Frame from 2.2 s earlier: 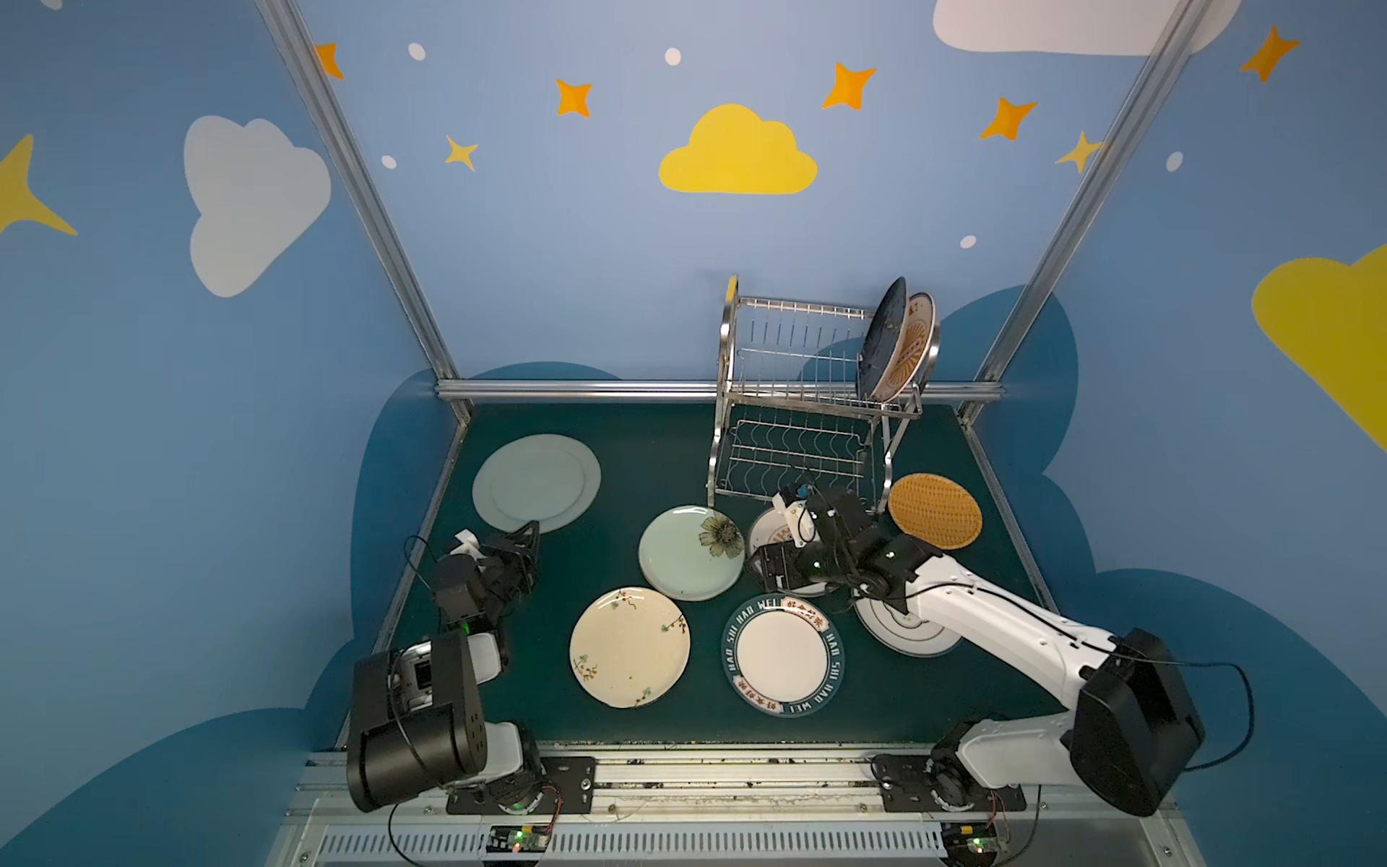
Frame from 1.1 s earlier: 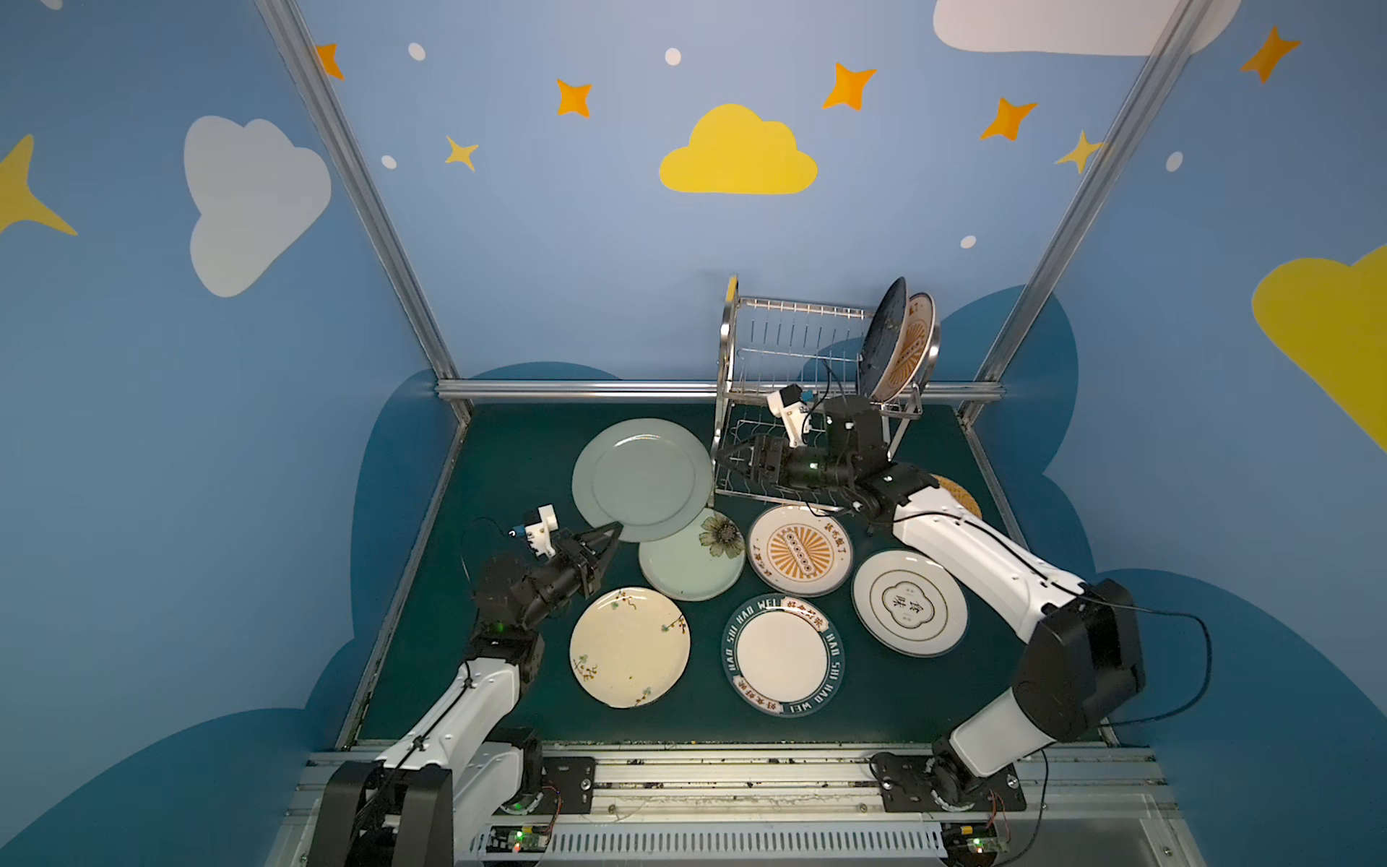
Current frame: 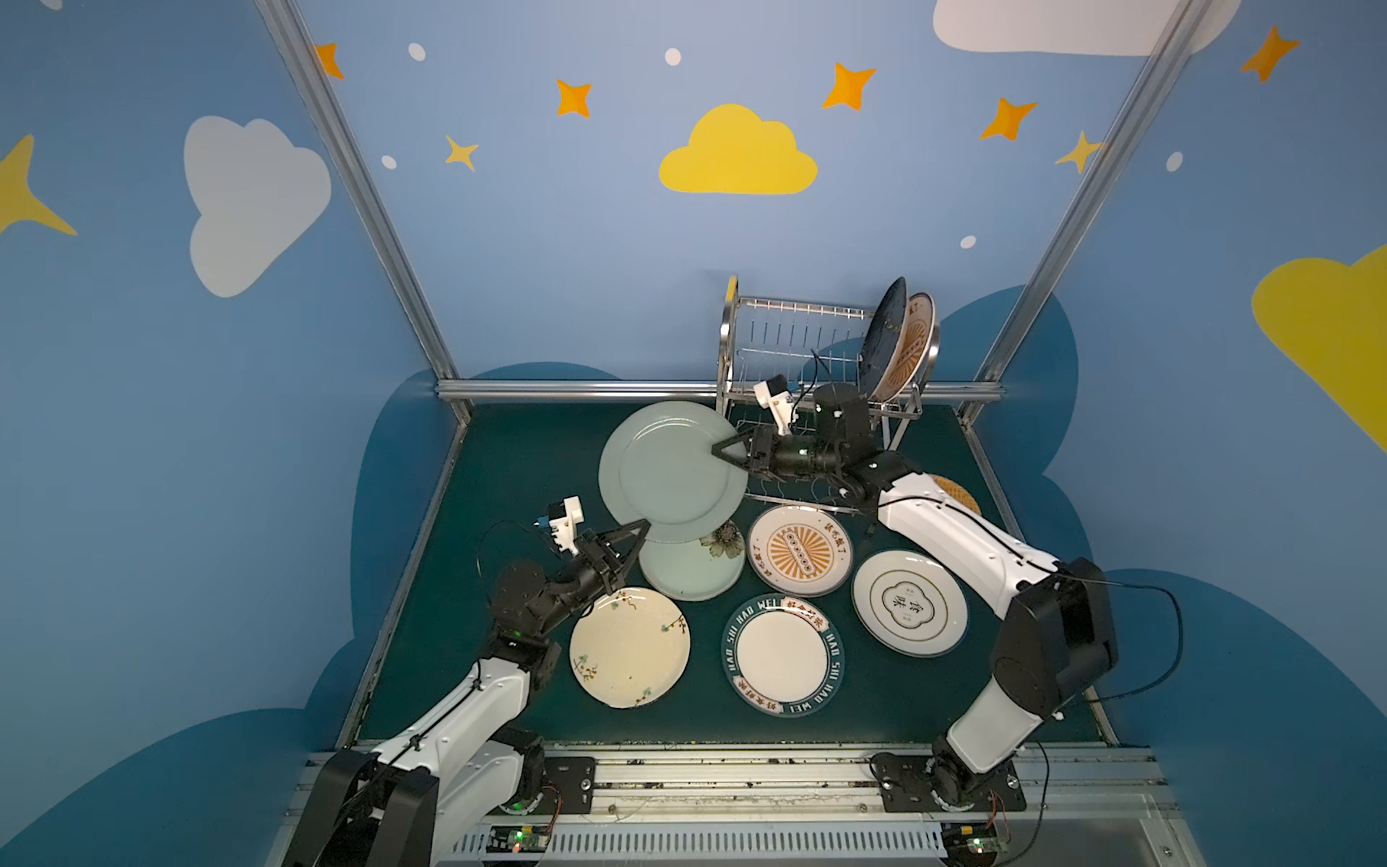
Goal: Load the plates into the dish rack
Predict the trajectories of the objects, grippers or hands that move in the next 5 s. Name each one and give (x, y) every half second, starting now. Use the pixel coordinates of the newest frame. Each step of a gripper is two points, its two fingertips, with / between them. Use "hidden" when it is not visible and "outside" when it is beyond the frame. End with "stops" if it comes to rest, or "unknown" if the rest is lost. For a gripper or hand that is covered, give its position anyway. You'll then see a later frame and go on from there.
large plain grey-green plate: (674, 470) (672, 478) (710, 444) (801, 332) (876, 298) (891, 304) (884, 308) hidden hidden hidden hidden
right gripper: (711, 447)/(722, 462) (713, 454)/(722, 463) (755, 424)/(762, 434) (850, 324)/(856, 340) (885, 316)/(898, 320) (879, 317)/(894, 319) (872, 321)/(888, 321) (868, 325)/(883, 325) (863, 328)/(878, 328) stops

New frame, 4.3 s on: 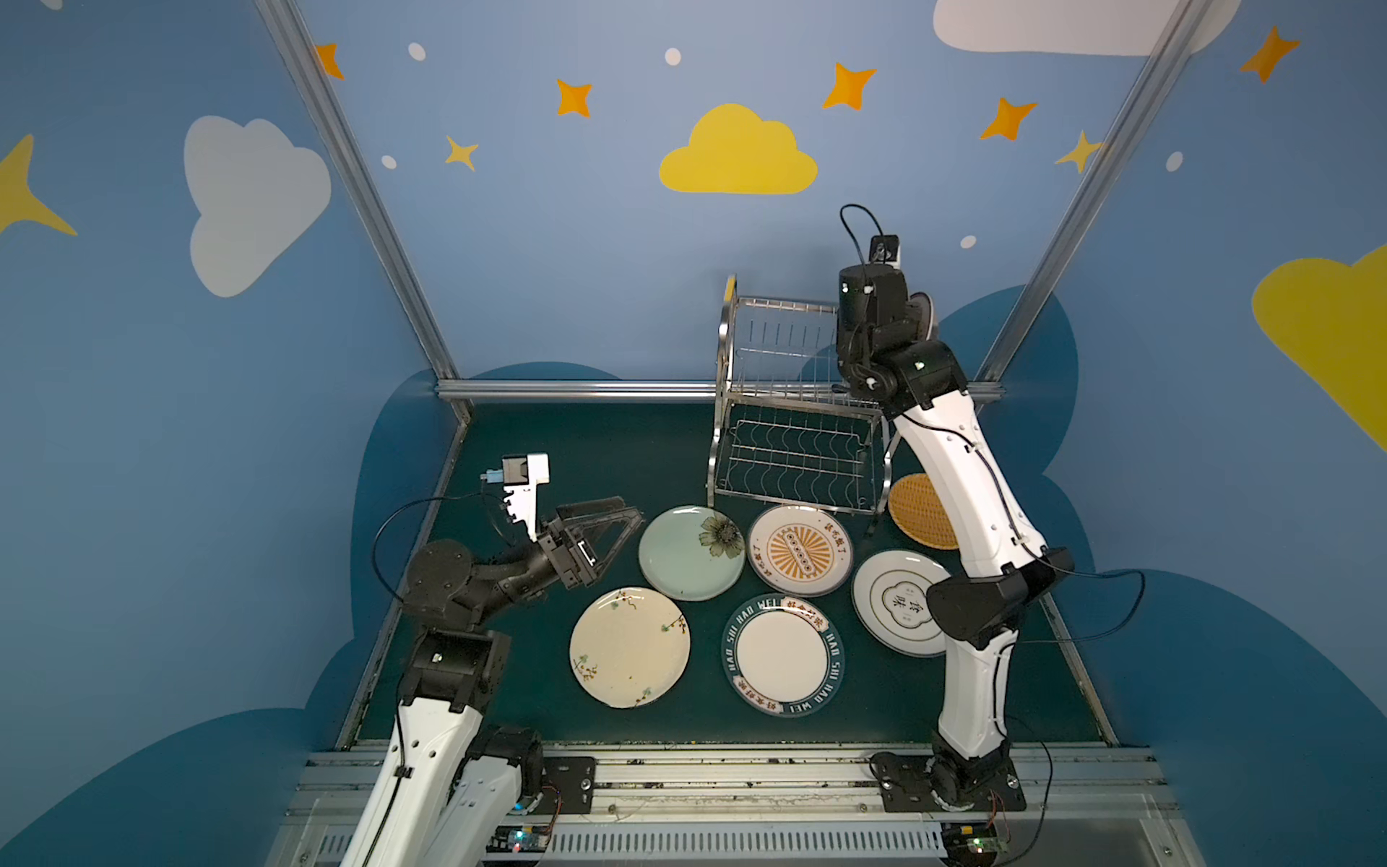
left gripper: (639, 509)/(637, 522) (638, 509)/(636, 522) (636, 509)/(636, 522) (635, 509)/(635, 522) (635, 509)/(635, 522) (635, 509)/(635, 522) (635, 509)/(635, 522) (635, 509)/(635, 522) (621, 541)/(616, 558) (604, 580)/(593, 603) (587, 620)/(570, 648)
right gripper: (860, 329)/(875, 329) (860, 333)/(875, 333) (860, 337)/(875, 337) (860, 340)/(875, 340) (857, 340)/(878, 341) (855, 339)/(881, 342) (852, 338)/(884, 342) (852, 331)/(886, 339) (831, 391)/(862, 405) (806, 467)/(831, 489) (780, 544)/(800, 572)

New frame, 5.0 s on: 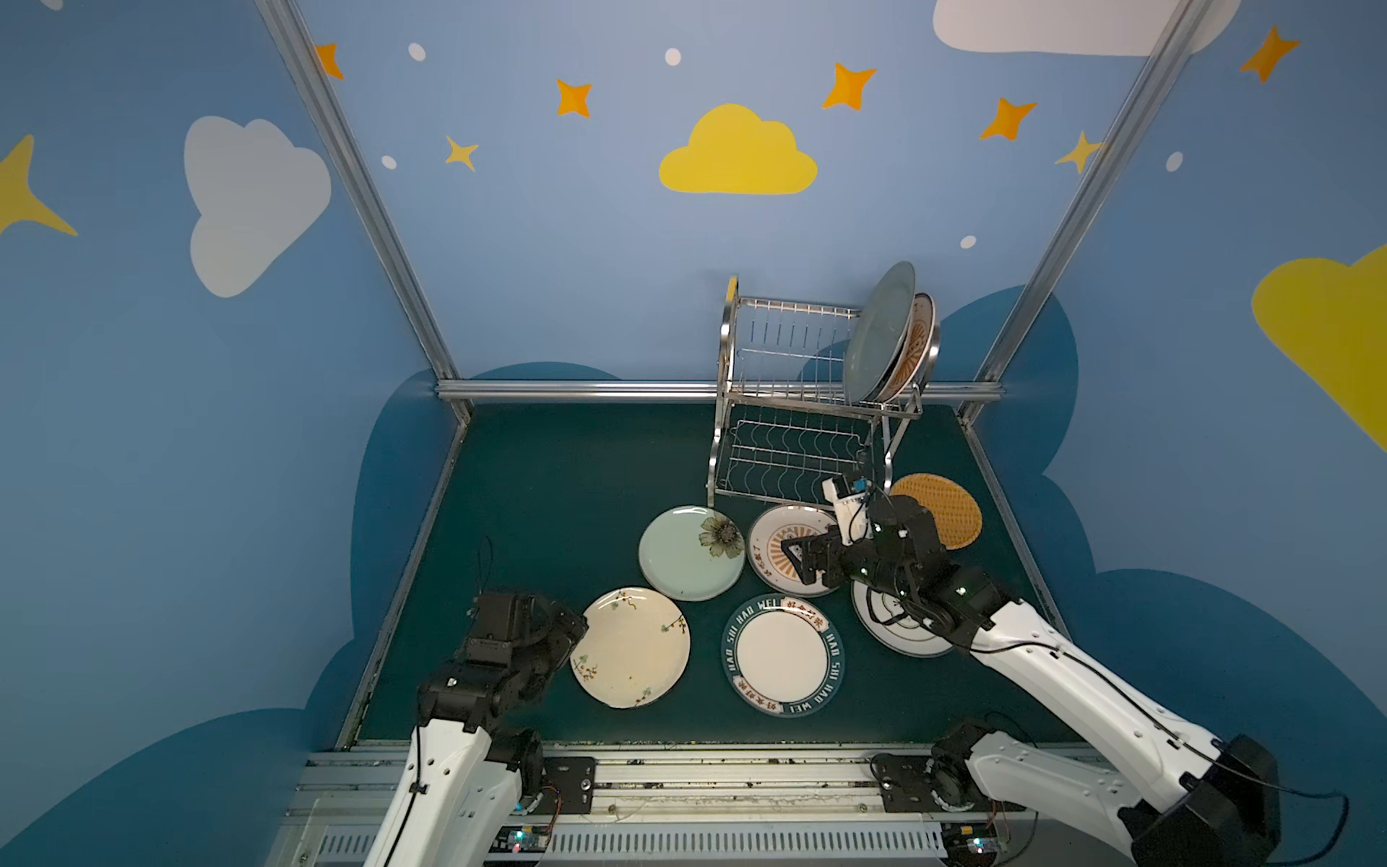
left gripper: (587, 620)/(570, 648) (594, 624)/(575, 652) (600, 629)/(581, 657) (613, 588)/(590, 620) (627, 548)/(599, 582) (643, 516)/(614, 551) (667, 522)/(643, 548) (674, 536)/(652, 551) stops

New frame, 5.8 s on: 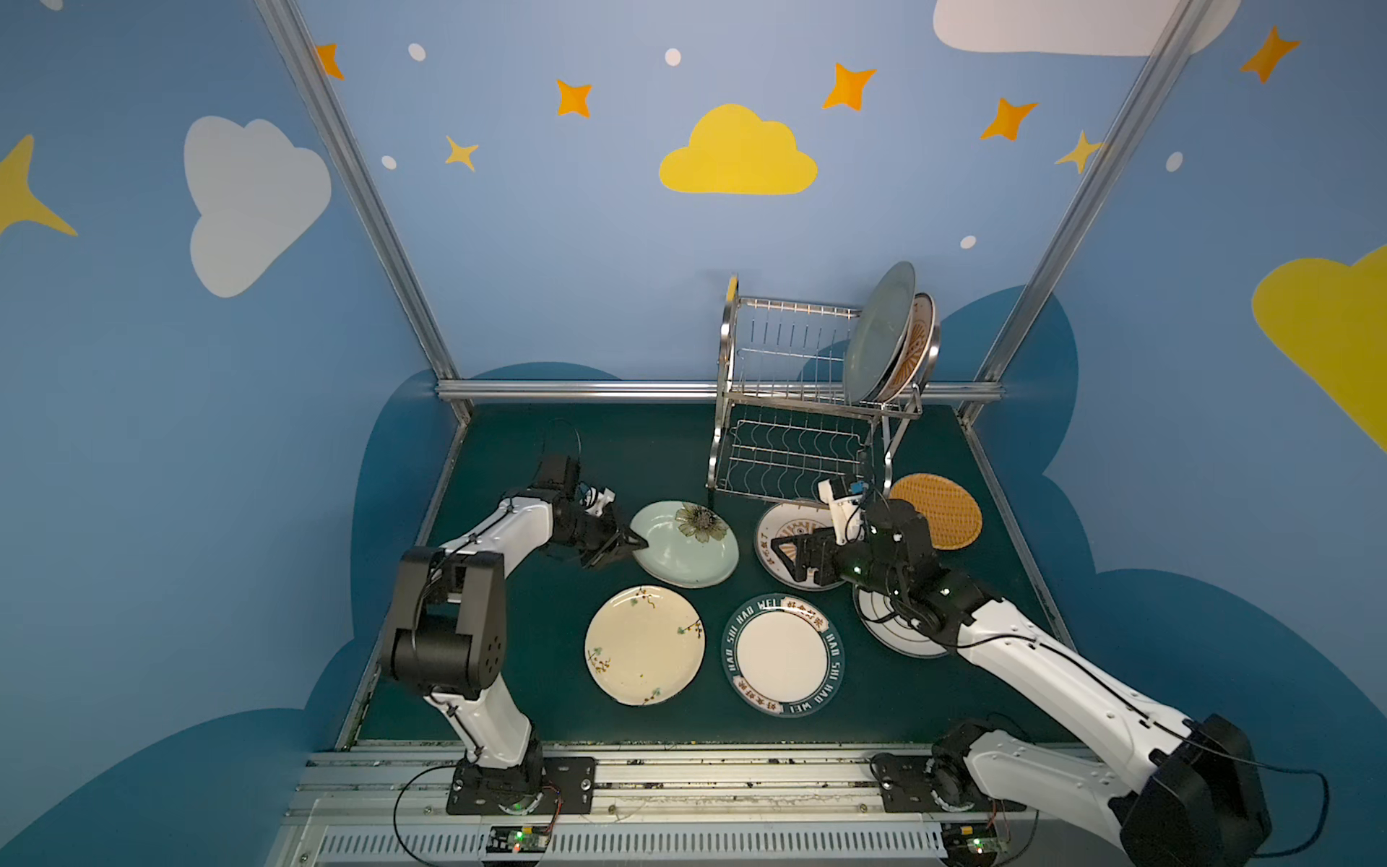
mint plate with flower: (685, 544) (672, 527) (742, 528) (761, 528) (774, 508) (808, 395) (830, 299) hidden hidden hidden hidden
left gripper: (648, 542)/(639, 548) (631, 538)/(624, 546) (698, 532)/(694, 541) (716, 523)/(709, 538) (697, 497)/(682, 530) (659, 498)/(646, 522) stops
right gripper: (769, 542)/(789, 570) (791, 527)/(811, 559) (782, 520)/(805, 547) (792, 520)/(809, 542) (810, 504)/(822, 517) (830, 403)/(843, 414) (824, 321)/(839, 323) (836, 325)/(852, 325) (832, 332)/(847, 332) stops

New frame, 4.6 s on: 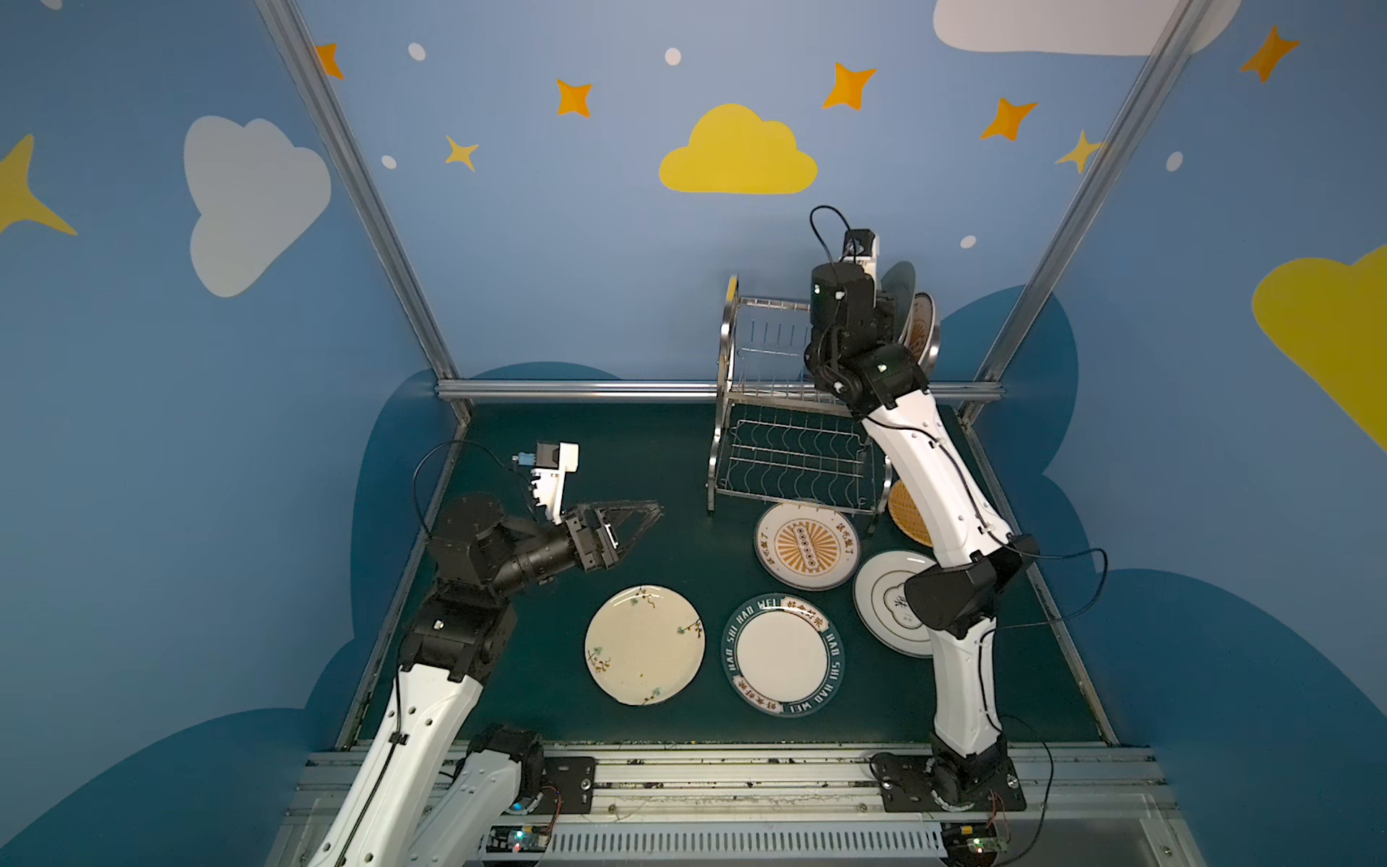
cream plate with small floral sprigs: (646, 644) (646, 644) (646, 644) (646, 644) (646, 644) (646, 644) (646, 644) (646, 644) (650, 639) (661, 628) (672, 614)
left gripper: (661, 507)/(652, 525) (661, 507)/(652, 525) (661, 507)/(652, 525) (661, 507)/(652, 524) (659, 504)/(651, 521) (658, 501)/(649, 518) (651, 513)/(641, 532) (622, 587)/(605, 611) (614, 626)/(590, 656) (637, 613)/(608, 648) (656, 599)/(625, 638)
right gripper: (828, 336)/(843, 336) (825, 340)/(843, 341) (822, 340)/(851, 342) (822, 345)/(853, 352) (815, 381)/(840, 397) (808, 418)/(826, 443) (797, 458)/(811, 490) (774, 516)/(792, 545) (761, 551)/(780, 579) stops

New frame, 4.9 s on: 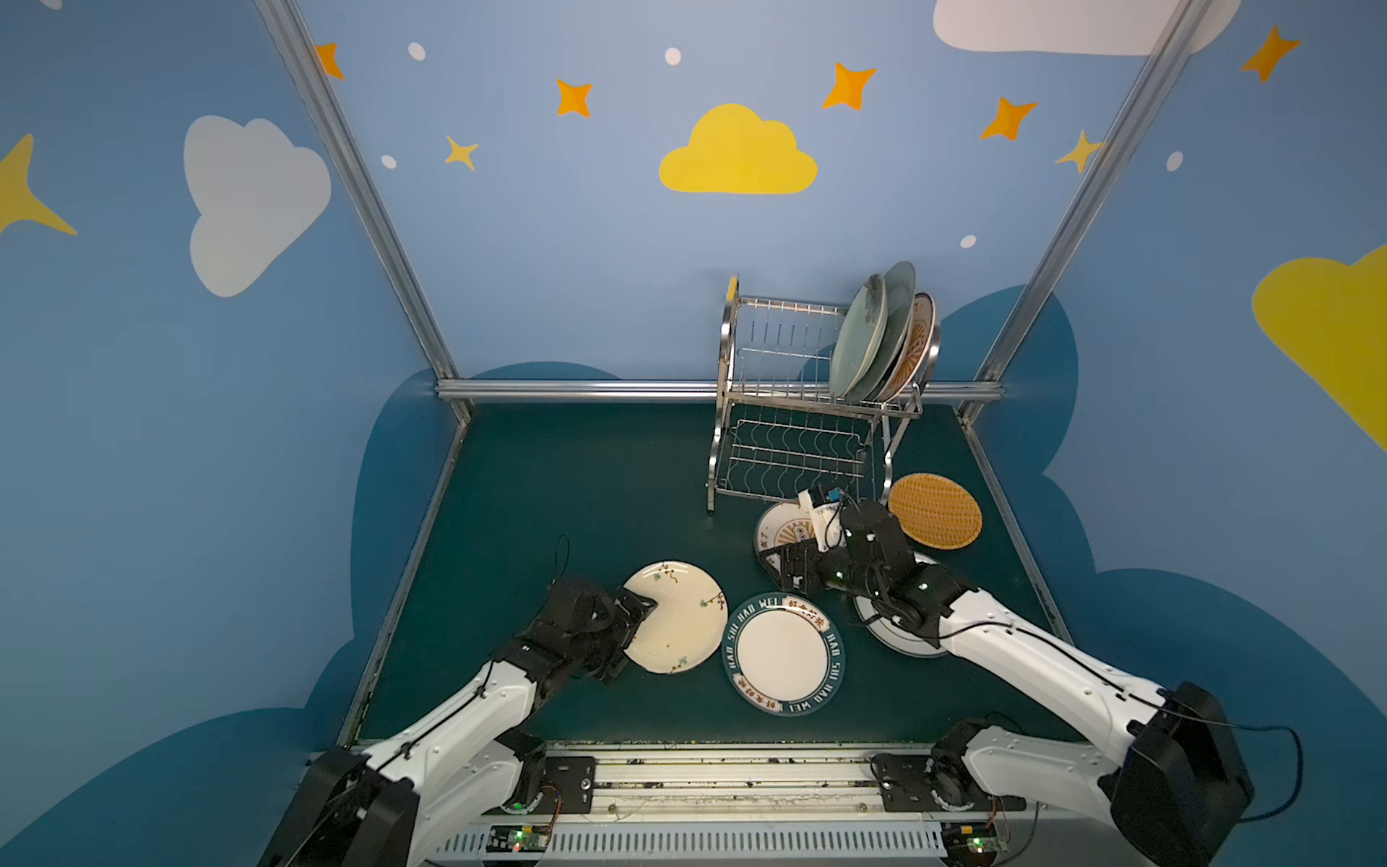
cream plate with small floral sprigs: (670, 618) (683, 598) (685, 598) (680, 587) (674, 574) (668, 561) (710, 552) (731, 554) (734, 552) (739, 555) (768, 495)
left gripper: (657, 603)/(624, 642) (654, 585)/(632, 617) (653, 591)/(637, 606) (645, 589)/(633, 600) (637, 585)/(628, 595) (630, 581)/(623, 590) (665, 569)/(659, 577) (685, 566)/(678, 574) (686, 563)/(680, 573) (677, 538)/(668, 562) (681, 514)/(670, 542)
right gripper: (761, 553)/(778, 579) (761, 553)/(778, 579) (761, 553)/(778, 579) (762, 550)/(780, 577) (763, 547)/(782, 575) (765, 544)/(784, 573) (765, 526)/(786, 553) (770, 527)/(788, 548) (770, 538)/(783, 551) (776, 544)/(787, 553) (799, 492)/(810, 500)

